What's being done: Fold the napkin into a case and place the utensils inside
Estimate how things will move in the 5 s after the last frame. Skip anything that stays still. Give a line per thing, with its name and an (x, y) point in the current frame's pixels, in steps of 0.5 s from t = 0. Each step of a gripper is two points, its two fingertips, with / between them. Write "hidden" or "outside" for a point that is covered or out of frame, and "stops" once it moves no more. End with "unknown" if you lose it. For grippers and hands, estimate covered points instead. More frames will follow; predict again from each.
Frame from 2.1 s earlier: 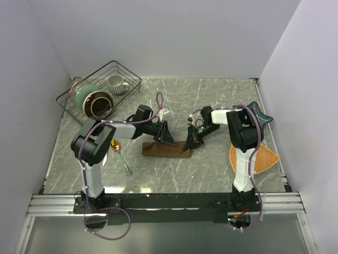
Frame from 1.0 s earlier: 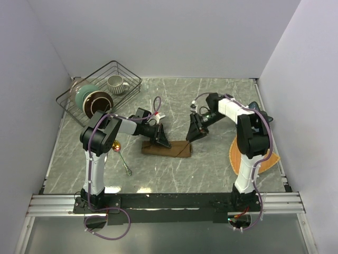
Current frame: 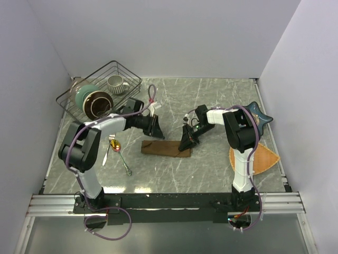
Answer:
brown cloth napkin: (166, 149) (166, 149) (166, 149) (166, 149) (166, 149) (168, 149) (170, 148) (170, 148) (170, 148) (173, 145) (180, 138)
robot's left gripper: (164, 138)/(165, 138) (160, 147)/(162, 147) (157, 127)/(160, 134) (163, 139)/(164, 144) (164, 144)/(164, 144) (165, 143)/(165, 143) (167, 142)/(167, 142) (167, 142)/(167, 142) (167, 142)/(167, 142) (167, 141)/(167, 142) (153, 108)/(157, 122)
robot's right gripper: (179, 150)/(180, 150) (179, 150)/(181, 150) (179, 150)/(180, 151) (179, 150)/(180, 151) (178, 150)/(180, 151) (177, 132)/(184, 133) (171, 141)/(178, 140) (170, 144)/(175, 143) (169, 147)/(173, 146) (170, 147)/(170, 147) (180, 138)/(180, 138)

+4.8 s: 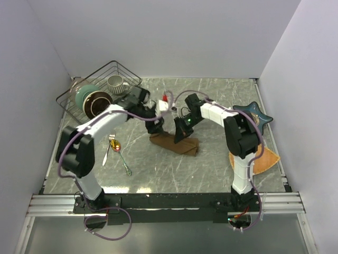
brown cloth napkin: (175, 143) (187, 131) (187, 137) (178, 137) (179, 141) (178, 142) (178, 143) (178, 145) (178, 146) stops
robot's left gripper: (163, 121)/(164, 133) (137, 105)/(146, 115) (130, 111)/(140, 116) (128, 117)/(139, 122) (127, 120)/(138, 124) (128, 121)/(138, 126) (152, 121)/(154, 122) (161, 134)/(161, 135) (157, 146)/(158, 147) (163, 125)/(165, 127) (160, 143)/(160, 143)
robot's right gripper: (175, 142)/(175, 142) (188, 128)/(188, 128) (186, 134)/(186, 134) (179, 138)/(179, 137) (179, 147)/(180, 140) (173, 155)/(176, 140) (186, 141)/(194, 131) (191, 151)/(196, 147) (190, 154)/(196, 151) (187, 150)/(194, 148) (191, 160)/(197, 158)

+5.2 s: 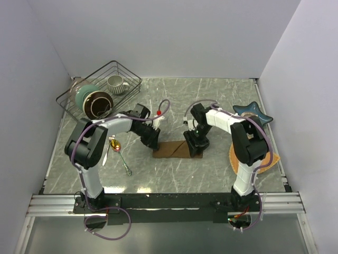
brown cloth napkin: (177, 149) (180, 143) (181, 143) (177, 144) stops
iridescent gold spoon: (120, 156) (120, 156) (120, 156) (120, 156) (120, 156) (120, 156) (120, 156) (120, 156) (123, 154) (152, 110) (171, 107)
robot's left gripper: (157, 149)/(158, 149) (156, 131)/(158, 134) (158, 147)/(159, 149) (154, 146)/(158, 153) (111, 116)/(126, 123) (102, 132)/(112, 131) (119, 152)/(123, 150) (117, 152)/(121, 150) (119, 152)/(120, 152) (155, 98)/(155, 98) (173, 99)/(173, 99)
robot's right gripper: (192, 156)/(199, 154) (190, 138)/(201, 131) (209, 143)/(216, 142) (196, 136)/(202, 135) (184, 129)/(195, 125) (194, 106)/(209, 99) (196, 116)/(210, 110) (201, 119)/(214, 114) (205, 122)/(219, 118) (205, 125)/(218, 122) (202, 126)/(215, 124)

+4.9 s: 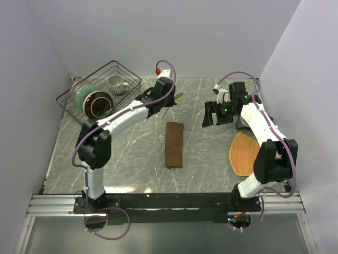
iridescent gold spoon: (172, 104) (166, 122) (166, 122) (166, 122) (165, 122) (163, 121) (159, 109) (168, 105) (174, 110) (172, 119) (170, 125)
robot's left gripper: (173, 99)/(173, 99) (170, 100)/(171, 100) (163, 103)/(168, 104) (165, 113)/(169, 114) (165, 119)/(167, 120) (163, 120)/(165, 120) (159, 110)/(159, 110) (171, 91)/(171, 91) (175, 106)/(175, 106) (171, 116)/(171, 116) (171, 123)/(171, 123)
robot's right gripper: (203, 126)/(216, 124) (196, 119)/(207, 121) (199, 119)/(211, 120) (200, 119)/(212, 121) (201, 120)/(214, 122) (203, 120)/(215, 123) (202, 120)/(215, 123) (202, 121)/(215, 124) (203, 123)/(215, 125) (205, 124)/(218, 127) (205, 126)/(218, 129)

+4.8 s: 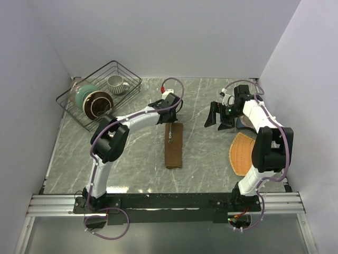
brown cloth napkin: (174, 146) (172, 150) (172, 150) (172, 150) (172, 150) (172, 150) (172, 151) (170, 153) stops
iridescent gold spoon: (171, 122) (170, 127) (169, 125) (168, 123) (168, 123) (169, 129) (169, 132) (168, 136) (167, 137) (167, 140) (167, 146)
robot's left gripper: (172, 119)/(172, 119) (170, 124)/(170, 124) (167, 120)/(167, 120) (168, 117)/(168, 117) (169, 115)/(169, 115) (170, 120)/(170, 120) (169, 126)/(169, 126) (168, 131)/(168, 131) (168, 132)/(168, 132) (167, 134)/(167, 134) (167, 141)/(167, 141)
robot's right gripper: (206, 126)/(218, 129) (203, 128)/(215, 132) (193, 125)/(204, 131) (187, 130)/(197, 135) (181, 130)/(189, 135) (179, 130)/(183, 133) (180, 131)/(181, 132) (176, 130)/(180, 133) (173, 133)/(176, 135) stops

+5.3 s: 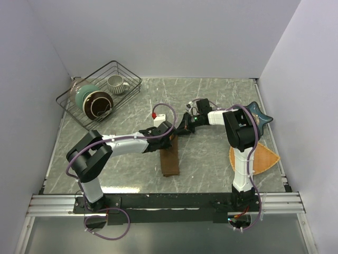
silver fork: (108, 150) (108, 150) (108, 150) (108, 150) (111, 145) (129, 139) (157, 134) (175, 132) (174, 139) (174, 143) (174, 147)
robot's left gripper: (167, 143)/(167, 143) (165, 141)/(172, 140) (120, 117)/(127, 117) (107, 140)/(113, 141) (109, 145)/(110, 145) (146, 104)/(146, 104) (178, 121)/(178, 121) (177, 125)/(177, 125) (175, 134)/(175, 134) (175, 139)/(175, 139) (175, 146)/(175, 146)

